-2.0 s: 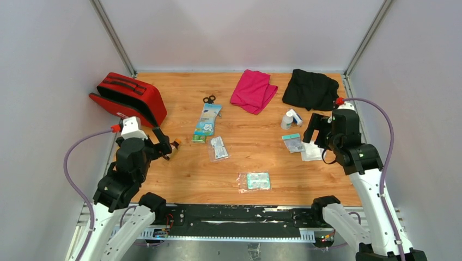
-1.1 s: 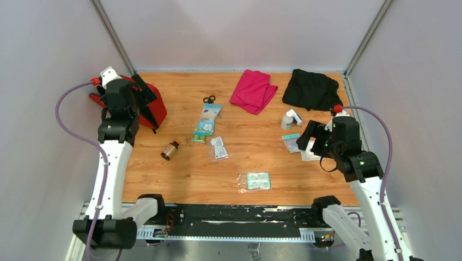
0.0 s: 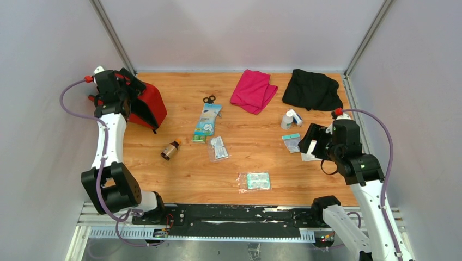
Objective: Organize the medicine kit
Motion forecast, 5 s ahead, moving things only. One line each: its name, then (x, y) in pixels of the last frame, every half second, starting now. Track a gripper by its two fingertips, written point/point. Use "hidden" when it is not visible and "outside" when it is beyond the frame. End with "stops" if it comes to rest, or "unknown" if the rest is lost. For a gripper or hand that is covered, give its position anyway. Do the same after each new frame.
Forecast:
red medicine kit case: (131, 99) (131, 101) (131, 98) (145, 101) (155, 99) (158, 99) (147, 96) (135, 95) stops
robot's left gripper: (128, 99)/(142, 83) (131, 101)/(144, 86) (143, 90)/(148, 84) (164, 99)/(168, 98) (174, 106)/(179, 106) (163, 104)/(179, 104) (118, 103)/(137, 97) (116, 108)/(135, 101) (140, 103)/(160, 96) (169, 113)/(186, 108) (183, 113)/(199, 109)

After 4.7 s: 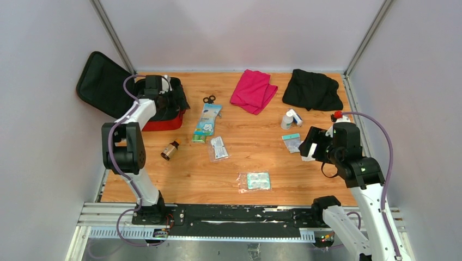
brown medicine bottle: (170, 150) (170, 150) (170, 150) (170, 150) (170, 150) hidden hidden hidden hidden (176, 107) (179, 112)
robot's left gripper: (173, 112)/(189, 107) (186, 114)/(202, 110) (169, 104)/(189, 101) (162, 138)/(182, 133) (163, 146)/(182, 141) (169, 153)/(185, 149) (172, 154)/(182, 152) (174, 124)/(184, 122) (172, 96)/(182, 95) (173, 107)/(182, 106) (171, 113)/(184, 111)
robot's right gripper: (300, 147)/(319, 151) (297, 148)/(316, 152) (297, 149)/(316, 153) (290, 152)/(308, 156) (287, 150)/(305, 152) stops

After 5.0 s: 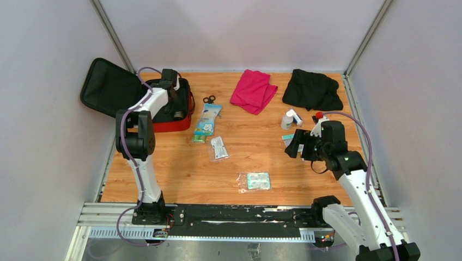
light blue packet: (208, 120) (208, 120) (208, 120) (208, 114) (209, 108) (198, 106) (178, 106) (172, 107) stops
robot's left gripper: (172, 113)/(184, 112) (169, 102)/(185, 101) (201, 116)/(217, 120) (205, 122)/(217, 125) (209, 120)/(212, 120) (188, 93)/(190, 93) (169, 106)/(172, 106) (163, 101)/(175, 100) (171, 130)/(185, 126) (173, 133)/(187, 129) (175, 133)/(189, 129)
robot's right gripper: (286, 150)/(303, 152) (285, 151)/(302, 153) (290, 151)/(307, 154) (290, 151)/(308, 154) (289, 147)/(306, 150) (288, 147)/(305, 150) (288, 147)/(305, 151) (281, 145)/(297, 148) (242, 142)/(256, 141) (218, 147)/(229, 145) (218, 148)/(225, 147)

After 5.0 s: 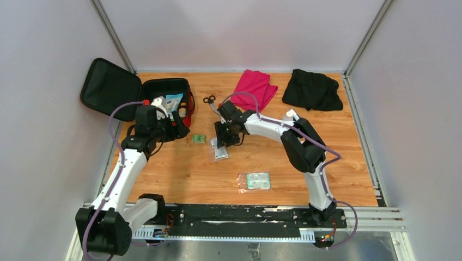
clear bag of white sachets: (219, 148) (219, 148) (228, 149) (225, 139) (211, 126) (210, 124) (209, 121) (197, 101) (167, 96) (162, 110) hidden
robot's left gripper: (175, 133)/(189, 129) (177, 133)/(191, 130) (190, 149)/(201, 144) (198, 142)/(207, 138) (199, 130)/(204, 127) (203, 122)/(205, 121) (204, 121)/(204, 121) (191, 98)/(191, 98) (164, 93)/(165, 93) (157, 105)/(160, 104) (163, 96)/(179, 93)
robot's right gripper: (218, 148)/(226, 147) (223, 147)/(223, 147) (229, 146)/(229, 146) (228, 137)/(228, 137) (215, 125)/(215, 125) (211, 121)/(211, 121) (214, 121)/(214, 121) (243, 118)/(257, 117) (263, 133)/(277, 131) (258, 141)/(272, 138) (257, 143)/(271, 140)

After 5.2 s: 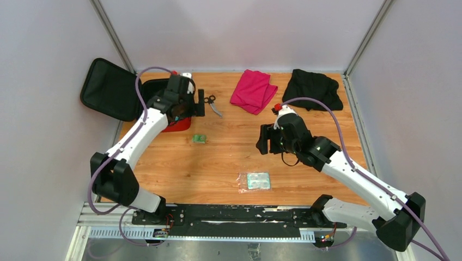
small green box: (199, 138) (199, 138) (199, 138) (199, 138) (200, 138) (201, 122) (181, 107) (159, 107) (159, 113) stops
robot's left gripper: (181, 111)/(202, 111) (187, 131)/(207, 130) (190, 135)/(209, 135) (190, 137)/(208, 137) (193, 137)/(207, 137) (195, 126)/(209, 126) (168, 91)/(181, 88) (152, 111)/(165, 108) (150, 108)/(167, 103) (161, 118)/(181, 112) (166, 134)/(185, 129)
robot's right gripper: (257, 145)/(271, 142) (257, 147)/(272, 144) (258, 148)/(272, 145) (258, 148)/(272, 145) (259, 149)/(273, 146) (258, 150)/(272, 147) (259, 150)/(273, 147) (260, 150)/(274, 148) (265, 149)/(280, 148) (268, 169)/(281, 169) (287, 151)/(300, 153)

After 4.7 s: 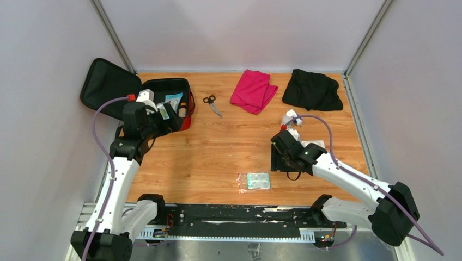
clear pouch with teal header: hidden (292, 143) (292, 143) (289, 143) (269, 141) (239, 139) (227, 134) (217, 129) (201, 117) (171, 96) (169, 101)
robot's left gripper: (163, 125)/(182, 119) (168, 139)/(187, 135) (170, 139)/(189, 136) (171, 140)/(189, 136) (191, 142)/(206, 139) (215, 143)/(228, 140) (221, 142)/(228, 140) (223, 141)/(225, 140) (198, 118)/(200, 116) (166, 94)/(168, 92) (160, 102)/(171, 93)
robot's right gripper: (273, 167)/(286, 167) (293, 143)/(305, 146) (293, 145)/(301, 146) (295, 146)/(295, 146) (275, 145)/(275, 145) (244, 144)/(244, 144) (232, 145)/(232, 145) (231, 142)/(233, 143) (242, 139)/(249, 140) (251, 143)/(258, 144) (266, 141)/(275, 142)

